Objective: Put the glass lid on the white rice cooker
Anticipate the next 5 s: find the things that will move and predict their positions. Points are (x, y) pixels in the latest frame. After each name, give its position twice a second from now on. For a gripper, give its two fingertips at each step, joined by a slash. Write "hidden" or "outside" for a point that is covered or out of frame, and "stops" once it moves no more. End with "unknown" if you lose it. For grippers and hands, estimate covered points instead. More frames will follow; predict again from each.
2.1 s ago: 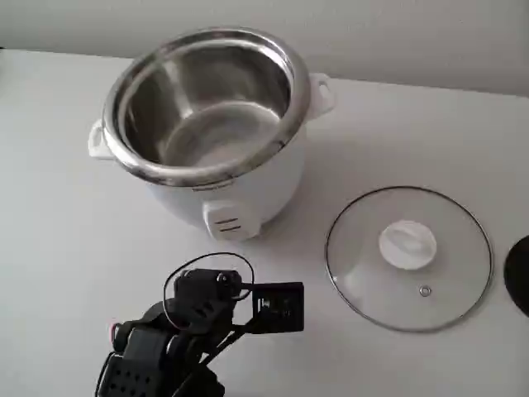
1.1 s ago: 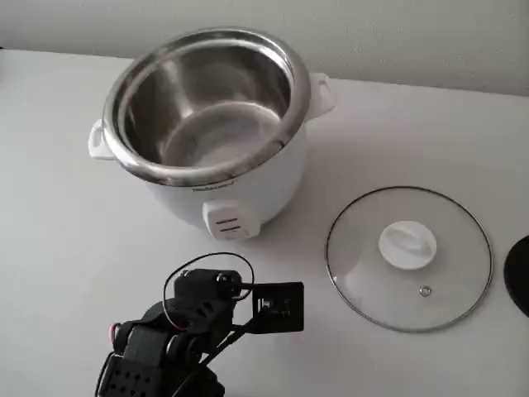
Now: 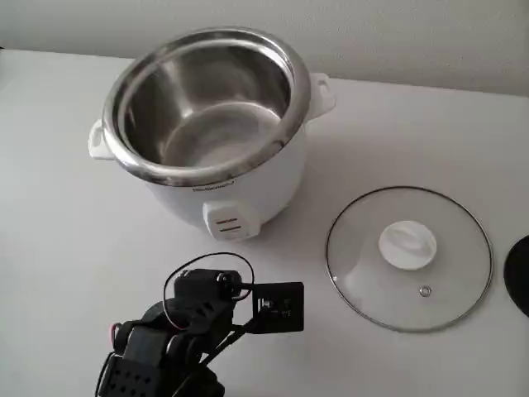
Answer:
glass lid with white knob: (409, 259) (409, 259) (409, 259) (409, 259) (409, 259) (409, 259) (411, 259) (413, 259) (416, 259) (441, 246) (425, 211)
gripper: (241, 282)/(241, 282) (241, 282)/(241, 282) (243, 280)/(243, 266) (320, 259)/(315, 219) (358, 247)/(359, 206) (397, 238)/(403, 198) (416, 231)/(423, 197) (433, 220)/(435, 213) (441, 221)/(441, 221) (481, 199)/(481, 199) (464, 154)/(464, 154)

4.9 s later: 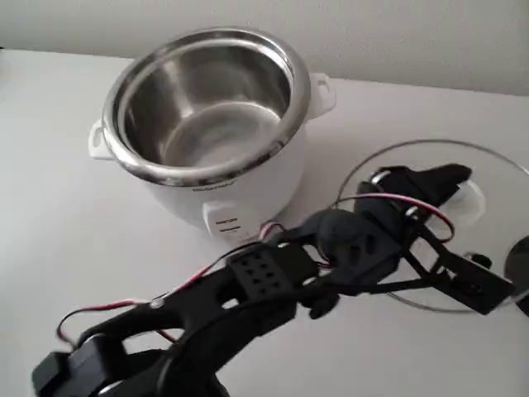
glass lid with white knob: (437, 226) (378, 154) (313, 132) (248, 111) (197, 93) (200, 93) (196, 89) (192, 85) (194, 86) (198, 89) (199, 91)
gripper: (475, 163)/(475, 163) (403, 81)/(403, 81) outside (200, 2)/(200, 2) (185, 28)/(185, 28) (196, 38)/(196, 38) (190, 34)/(190, 34) (180, 13)/(180, 13) (188, 30)/(188, 30) (202, 41)/(202, 41) (191, 38)/(191, 38)

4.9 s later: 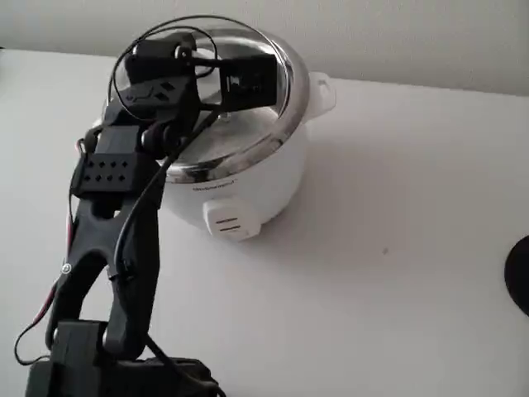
glass lid with white knob: (198, 89) (203, 98) (198, 93) (200, 96) (202, 98) stops
gripper: (192, 38)/(192, 38) (182, 36)/(182, 36) (179, 32)/(179, 32) (190, 38)/(189, 38) (193, 64)/(190, 52) (169, 145)/(165, 125) (156, 185)/(153, 164) (187, 251)/(187, 249) (257, 300)/(257, 300) (260, 318)/(260, 318) (260, 318)/(260, 318)

